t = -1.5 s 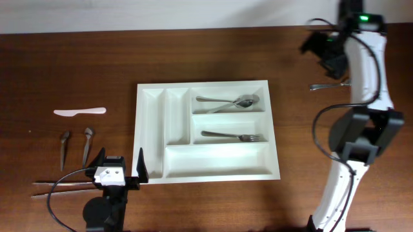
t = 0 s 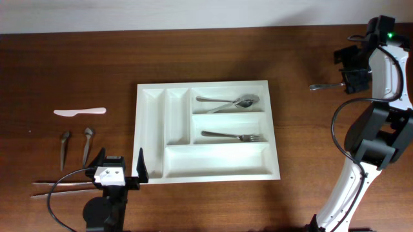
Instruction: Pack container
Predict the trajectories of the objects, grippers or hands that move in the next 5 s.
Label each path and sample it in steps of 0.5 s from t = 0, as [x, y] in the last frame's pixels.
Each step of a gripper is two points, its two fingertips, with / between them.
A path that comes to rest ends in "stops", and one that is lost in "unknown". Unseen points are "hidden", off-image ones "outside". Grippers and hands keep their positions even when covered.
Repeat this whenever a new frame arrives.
metal fork: [337, 84] [337, 84] [337, 84] [337, 84] [337, 84] [337, 84] [338, 89] [340, 94] [340, 94] [340, 94] [342, 96]
robot's right gripper: [337, 64]/[346, 89] [333, 75]/[344, 99] [334, 77]/[344, 100] [333, 80]/[343, 102] [335, 80]/[344, 103] [335, 80]/[344, 103] [334, 85]/[343, 107] [335, 94]/[345, 116] [335, 84]/[346, 108] [335, 92]/[348, 113] [339, 96]/[348, 109]

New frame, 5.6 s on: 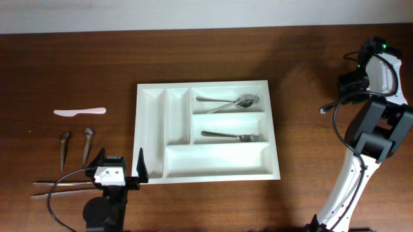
metal fork: [345, 99] [345, 99] [343, 105] [336, 84] [259, 90] [231, 113] [226, 122] [228, 123] [229, 125] stops
robot's right gripper: [343, 99]/[345, 103] [343, 100]/[344, 102] [343, 106]/[343, 106] [335, 82]/[335, 82] [254, 92]/[254, 92] [229, 122]/[229, 123] [226, 119]/[227, 122] [239, 105]/[244, 120] [302, 79]/[332, 92] [342, 93]/[380, 101] [353, 124]/[392, 128]

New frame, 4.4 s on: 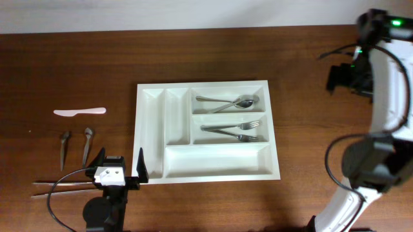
robot's left gripper: [103, 150]/[139, 149] [103, 150]/[139, 149] [103, 150]/[139, 149] [103, 150]/[139, 149] [105, 150]/[140, 150] [106, 151]/[142, 153] [101, 177]/[134, 165] [78, 216]/[100, 181] [62, 220]/[76, 182] [56, 221]/[63, 185] [66, 216]/[72, 182]
robot's right gripper: [333, 94]/[370, 101] [355, 111]/[395, 116] [368, 129]/[403, 139] [372, 128]/[406, 141] stops

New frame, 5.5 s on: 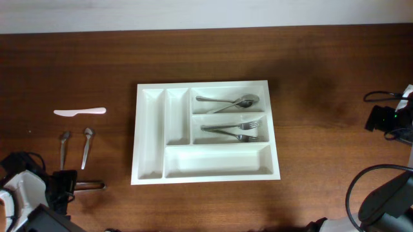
metal tongs: [69, 188] [69, 188] [69, 188] [69, 188] [69, 188] [69, 189] [70, 181] [71, 168] [83, 155] [134, 147] [186, 140]
robot's left gripper: [69, 219]/[74, 186] [65, 213]/[69, 180] [70, 213]/[74, 182] [68, 211]/[72, 179] [71, 208]/[74, 177] [72, 208]/[75, 177] [74, 200]/[75, 189] [85, 184]/[85, 183] [78, 148]/[78, 146] [149, 110]/[151, 110] [202, 132]/[204, 134]

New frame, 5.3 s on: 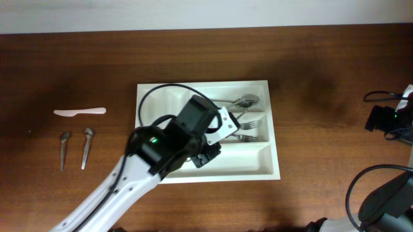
metal tongs: [217, 135] [217, 148] [228, 155] [226, 157] [223, 162] [221, 165] stops
robot's left gripper: [212, 137]/[214, 140] [214, 146]/[217, 151] [222, 152]/[224, 160] [220, 149]/[221, 157] [218, 153]/[219, 161] [217, 146]/[219, 171] [231, 114]/[239, 145] [193, 106]/[220, 130] [99, 113]/[135, 110] [76, 135]/[108, 127] [76, 131]/[108, 126]

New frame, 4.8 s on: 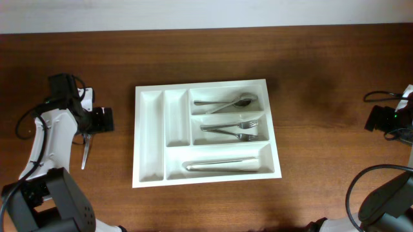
small metal spoon: [86, 148] [86, 148] [86, 148] [86, 148] [86, 148] [86, 148] [86, 148] [86, 148] [86, 142] [85, 129] [110, 122]
robot's left gripper: [77, 127]/[109, 122] [78, 144]/[110, 139] [76, 141]/[108, 137] [66, 151]/[97, 144] [68, 149]/[98, 144] [76, 140]/[105, 139] [76, 141]/[105, 139] [81, 146]/[99, 144] [88, 146]/[89, 146] [85, 142]/[85, 142] [125, 98]/[125, 98]

